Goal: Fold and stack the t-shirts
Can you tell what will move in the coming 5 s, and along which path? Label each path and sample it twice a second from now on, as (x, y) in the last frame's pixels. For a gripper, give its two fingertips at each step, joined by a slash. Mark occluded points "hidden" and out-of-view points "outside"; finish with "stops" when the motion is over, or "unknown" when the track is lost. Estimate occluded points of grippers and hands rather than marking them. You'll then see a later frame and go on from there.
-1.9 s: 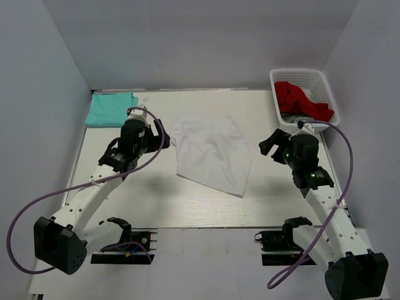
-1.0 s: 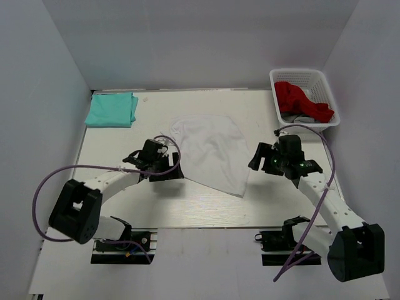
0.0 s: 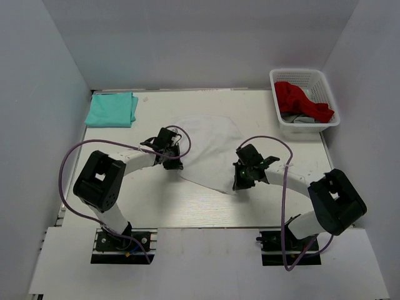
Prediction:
white t-shirt: (211, 151) (200, 140) (191, 133) (198, 152) (206, 166) (215, 169) (221, 159) (221, 159) (221, 159) (210, 160) (205, 163)
robot's left gripper: (182, 167)/(182, 167) (180, 132)/(180, 132) (170, 89)/(170, 89) (152, 98)/(152, 98) (154, 102)/(154, 102) (197, 98)/(197, 98) (169, 109)/(186, 107) (175, 138)/(192, 137) (178, 156)/(194, 153) (151, 164)/(169, 157) (151, 158)/(170, 153)
robot's right gripper: (234, 188)/(234, 188) (238, 140)/(238, 140) (257, 98)/(257, 98) (292, 95)/(292, 95) (289, 98)/(289, 98) (246, 98)/(246, 98) (235, 99)/(253, 101) (236, 148)/(254, 151) (241, 164)/(259, 169) (247, 154)/(264, 160) (246, 150)/(264, 154)

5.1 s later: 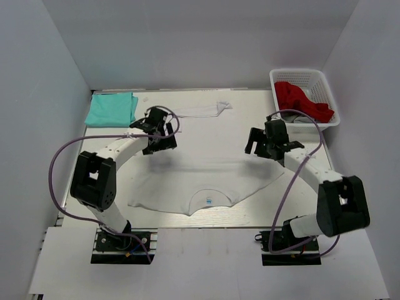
white t-shirt: (204, 164) (203, 164) (204, 163) (203, 163) (202, 163) (209, 161) (214, 157) stops
robot's left gripper: (153, 152)/(172, 147) (162, 134)/(180, 131) (153, 172)/(171, 165) (171, 176)/(190, 173) (180, 141)/(198, 140) (167, 139)/(185, 136) (169, 137)/(186, 136) (174, 144)/(193, 144) (172, 165)/(190, 164) (179, 166)/(179, 166) (169, 173)/(169, 173)
robot's right gripper: (246, 149)/(264, 153) (239, 172)/(256, 176) (239, 132)/(255, 135) (233, 113)/(249, 112) (227, 175)/(242, 175) (230, 168)/(246, 172) (252, 142)/(269, 147) (247, 149)/(266, 151) (247, 161)/(265, 164) (250, 163)/(268, 166) (253, 161)/(271, 166)

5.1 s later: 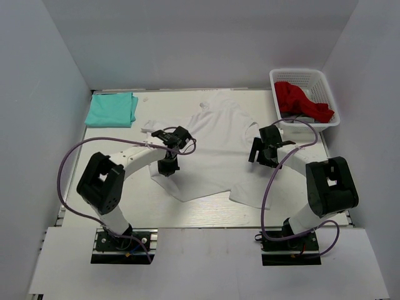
white t-shirt: (214, 155) (211, 160) (210, 163) (210, 163) (210, 162) (213, 161) (218, 161) stops
robot's left gripper: (167, 175)/(167, 175) (155, 214)/(155, 214) (149, 208)/(171, 203) (149, 160)/(168, 156) (140, 152)/(156, 144) (144, 147)/(144, 147) (135, 150)/(136, 149) (117, 156)/(134, 148) (157, 146)/(175, 140) (173, 175)/(192, 172) (154, 195)/(174, 190)
robot's right gripper: (254, 161)/(272, 166) (256, 160)/(274, 165) (256, 160)/(274, 165) (253, 151)/(272, 154) (229, 152)/(246, 153) (234, 151)/(251, 153) (242, 147)/(259, 152) (245, 149)/(262, 154) (233, 152)/(250, 153) (233, 159)/(250, 163) (237, 155)/(254, 160)

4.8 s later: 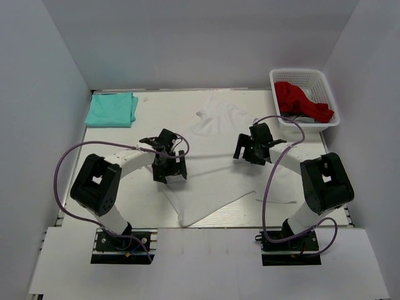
white t-shirt: (221, 163) (220, 163) (220, 163) (217, 156) (211, 147) (209, 145) stops
robot's left gripper: (166, 182)/(185, 178) (144, 205)/(165, 197) (159, 162)/(178, 155) (153, 152)/(169, 144) (154, 123)/(169, 116) (158, 120)/(174, 113) (157, 152)/(173, 144) (153, 150)/(170, 143) (140, 158)/(158, 148) (135, 190)/(148, 179) (144, 186)/(144, 186)
robot's right gripper: (235, 157)/(252, 162) (237, 155)/(254, 160) (239, 142)/(257, 145) (240, 140)/(258, 142) (235, 143)/(251, 145) (231, 114)/(248, 117) (233, 112)/(248, 116) (237, 109)/(252, 114) (233, 122)/(250, 123) (246, 163)/(263, 167) (253, 186)/(270, 193)

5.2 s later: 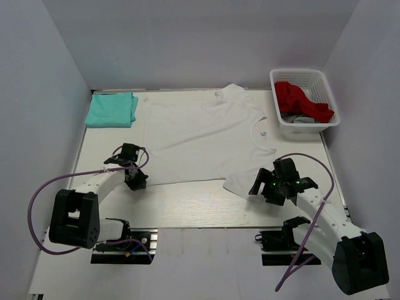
white t-shirt: (209, 142) (210, 146) (212, 149) (210, 147) (210, 145) (210, 145) (211, 143) (211, 138) (211, 132) stops
robot's left gripper: (144, 186)/(144, 186) (143, 187)/(143, 187) (145, 190)/(145, 190) (150, 163)/(150, 163) (139, 189)/(148, 183) (141, 193)/(145, 190) (148, 181)/(148, 181) (148, 156)/(148, 156) (148, 139)/(148, 139) (145, 141)/(149, 138) (134, 140)/(149, 127)
robot's right gripper: (250, 193)/(266, 201) (255, 197)/(255, 197) (259, 199)/(259, 199) (253, 164)/(253, 164) (248, 163)/(248, 163) (246, 168)/(246, 168) (247, 166)/(247, 166) (248, 145)/(248, 145) (250, 136)/(250, 136) (244, 121)/(250, 126) (243, 126)/(257, 136)

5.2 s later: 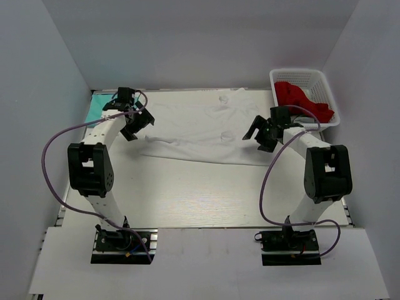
white t-shirt: (210, 131) (210, 131) (209, 129) (209, 129) (209, 133) (208, 146) (205, 160) stops
robot's left gripper: (138, 138)/(152, 125) (152, 148)/(167, 138) (148, 127)/(162, 117) (143, 123)/(159, 114) (152, 150)/(167, 141) (145, 170)/(161, 160) (132, 152)/(149, 139) (131, 137)/(146, 127) (139, 129)/(145, 125) (142, 130)/(142, 130) (142, 130)/(142, 130)
robot's right gripper: (244, 138)/(258, 148) (243, 144)/(257, 152) (244, 142)/(259, 150) (245, 141)/(261, 148) (248, 144)/(264, 152) (251, 168)/(266, 176) (252, 150)/(268, 156) (246, 105)/(263, 110) (240, 104)/(256, 107) (237, 107)/(254, 109) (226, 109)/(241, 110)

